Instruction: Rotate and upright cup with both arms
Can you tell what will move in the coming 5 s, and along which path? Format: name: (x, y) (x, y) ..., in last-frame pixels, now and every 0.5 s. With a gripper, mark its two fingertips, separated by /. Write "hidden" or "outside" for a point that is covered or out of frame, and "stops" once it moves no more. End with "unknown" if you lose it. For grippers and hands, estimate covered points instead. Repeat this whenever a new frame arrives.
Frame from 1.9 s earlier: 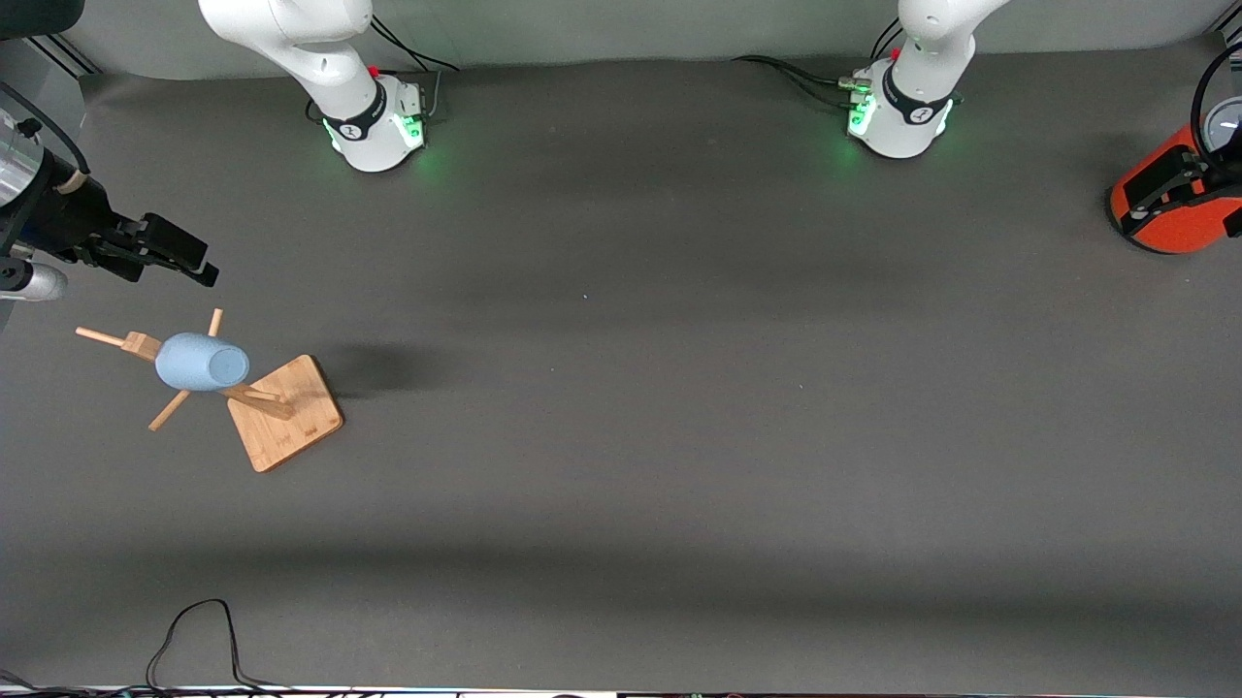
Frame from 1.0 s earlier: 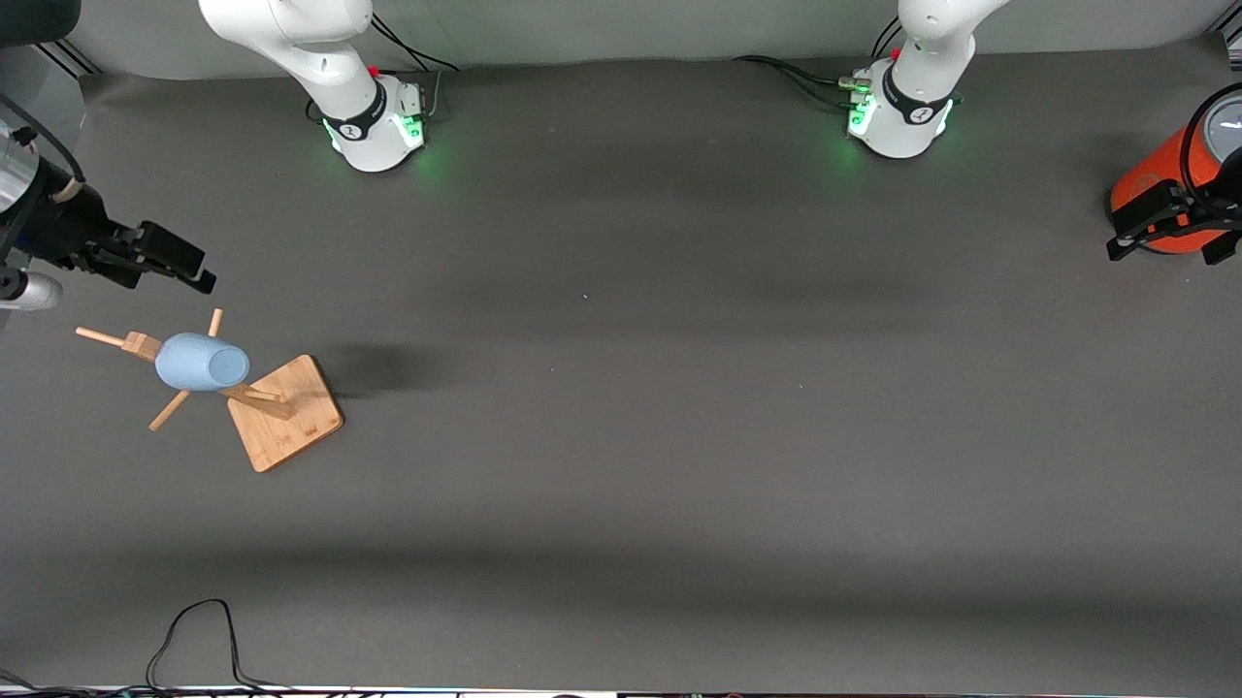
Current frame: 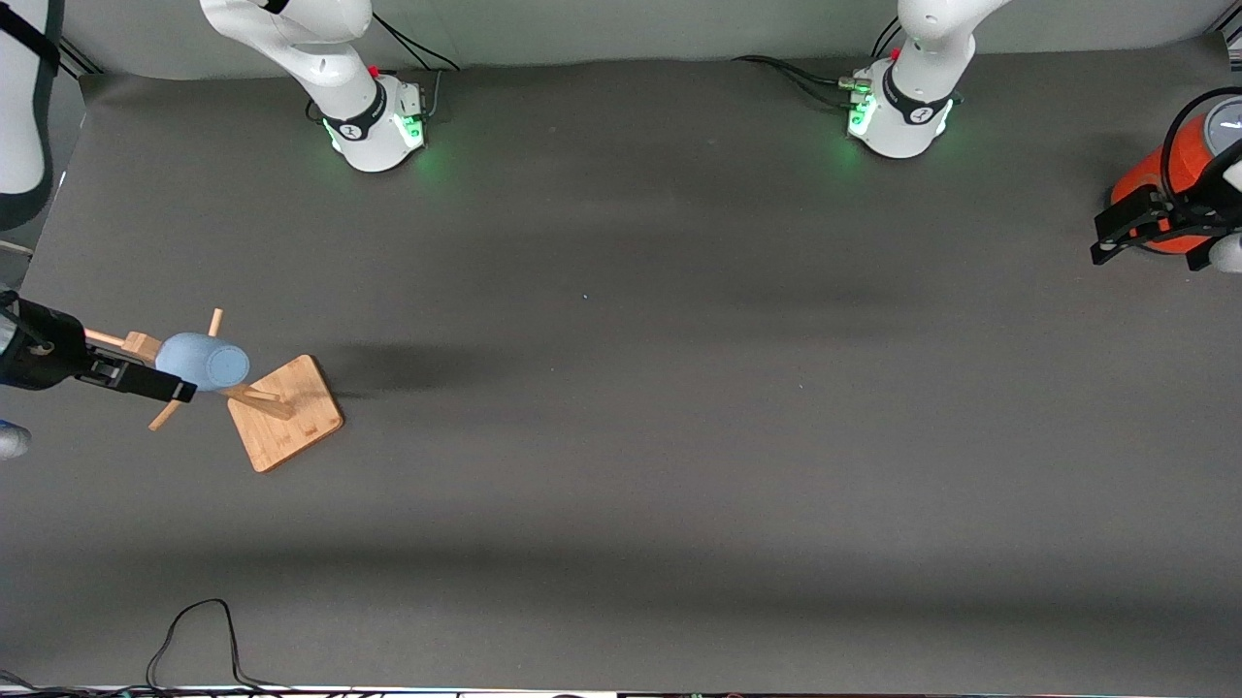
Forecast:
robot's left gripper: (1097, 258)/(1187, 263) (1105, 266)/(1195, 271) (1078, 285)/(1164, 294) (1052, 286)/(1141, 298) (1046, 288)/(1134, 301) (1066, 294)/(1156, 305) (1073, 294)/(1164, 304) (1066, 281)/(1157, 292) (1065, 279)/(1157, 290) (1040, 276)/(1131, 291) (1038, 272)/(1129, 287)
robot's right gripper: (132, 373)/(191, 393) (170, 327)/(207, 374) (184, 319)/(197, 384) (197, 329)/(204, 395) (204, 334)/(211, 399) (219, 341)/(226, 405) (228, 347)/(234, 401) stops

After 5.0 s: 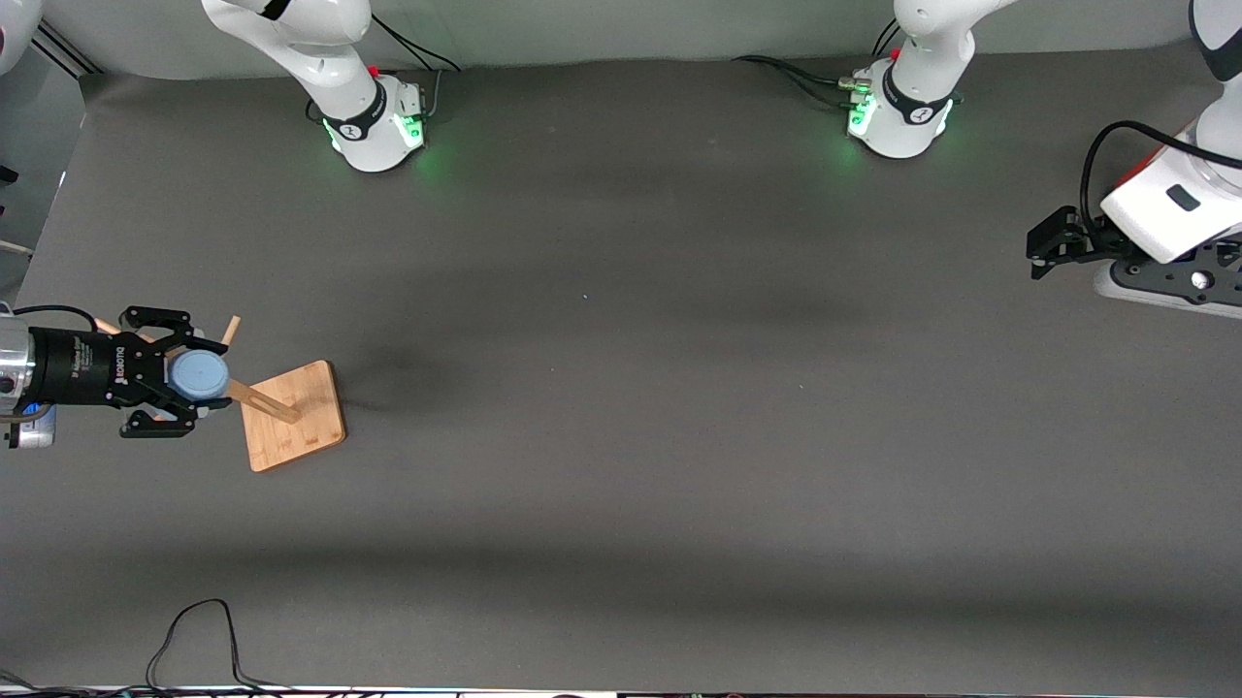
light blue cup: (196, 376) (210, 376) (213, 370) (321, 379) (444, 394) (571, 408) (657, 402) (700, 365) stops
robot's left gripper: (1038, 273)/(1129, 287) (1053, 261)/(1148, 275) (1084, 267)/(1179, 276) (1120, 253)/(1216, 257) (1152, 230)/outside (1131, 236)/(1223, 234) (1132, 233)/(1224, 229) (1127, 237)/(1218, 233) (1117, 246)/(1205, 243) (1112, 255)/(1198, 253) (1052, 296)/(1124, 275)
robot's right gripper: (230, 352)/(233, 401) (246, 347)/(249, 395) (250, 339)/(253, 388) (329, 326)/(337, 373) (478, 359)/(493, 401) (616, 382)/(639, 414) (663, 376)/(694, 394) (702, 340)/(736, 348) (698, 353)/(730, 360) (681, 346)/(731, 361) (612, 330)/(673, 345)

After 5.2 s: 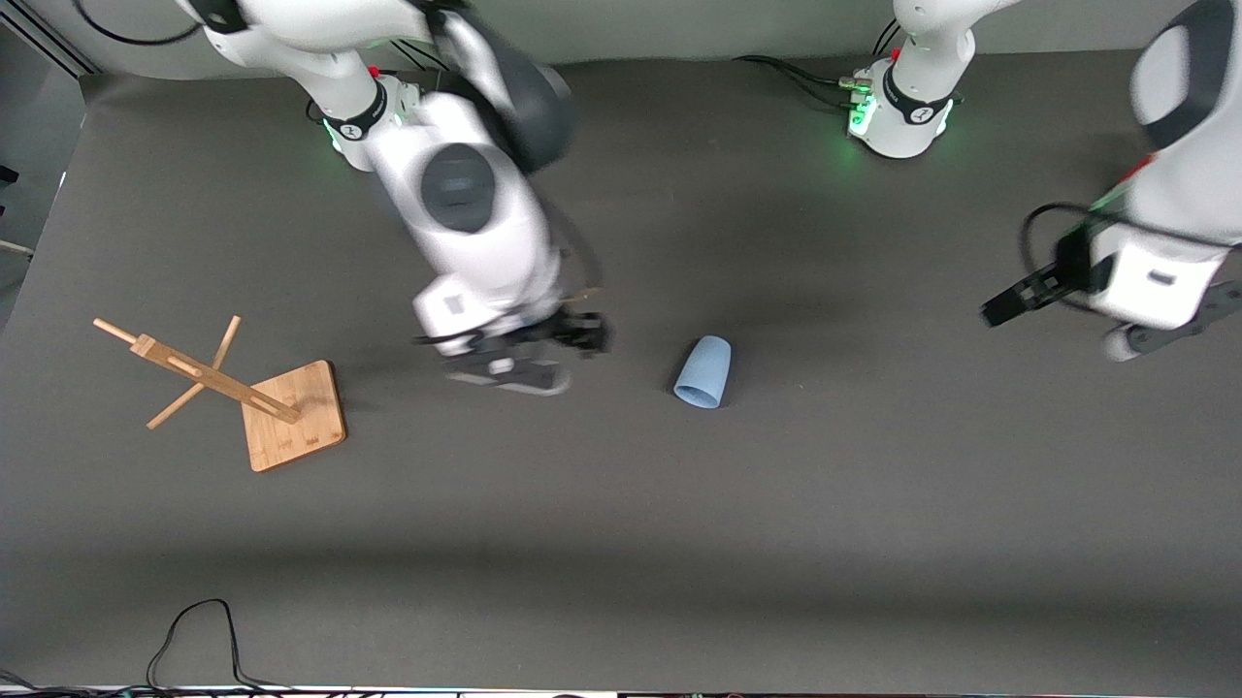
light blue cup: (702, 372) hidden hidden hidden hidden hidden hidden hidden hidden (623, 285) (643, 289)
robot's left gripper: (994, 318)/(1057, 288) (845, 369)/(894, 325) (755, 384)/(794, 339) (705, 406)/(734, 358) (690, 400)/(717, 354) (704, 380)/(719, 355) (718, 359)/(720, 356) (699, 337)/(701, 335) (640, 314)/(642, 312) (640, 272)/(642, 270) (654, 281)/(656, 279)
robot's right gripper: (522, 340)/(588, 352) (307, 342)/(378, 350) (173, 301)/(242, 310) (139, 298)/(209, 303) (133, 302)/(205, 303) (125, 303)/(198, 303) (99, 302)/(171, 306) (74, 301)/(151, 306) (76, 301)/(153, 306) (138, 301)/(207, 299) (132, 301)/(201, 300)

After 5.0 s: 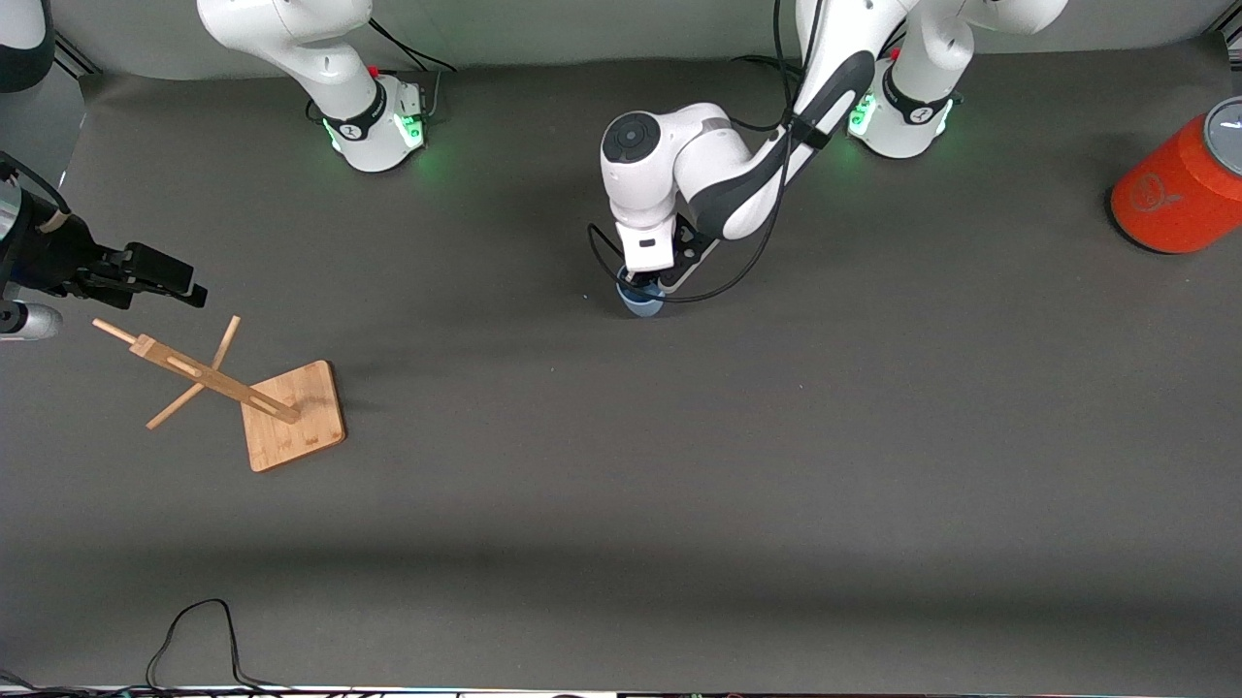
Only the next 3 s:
robot's left gripper: (654, 280)/(656, 278) (651, 291)/(667, 274) (659, 300)/(691, 261) (668, 303)/(708, 261) (861, 341)/(929, 307) (1030, 329)/(1117, 324) (1108, 286)/(1199, 292)

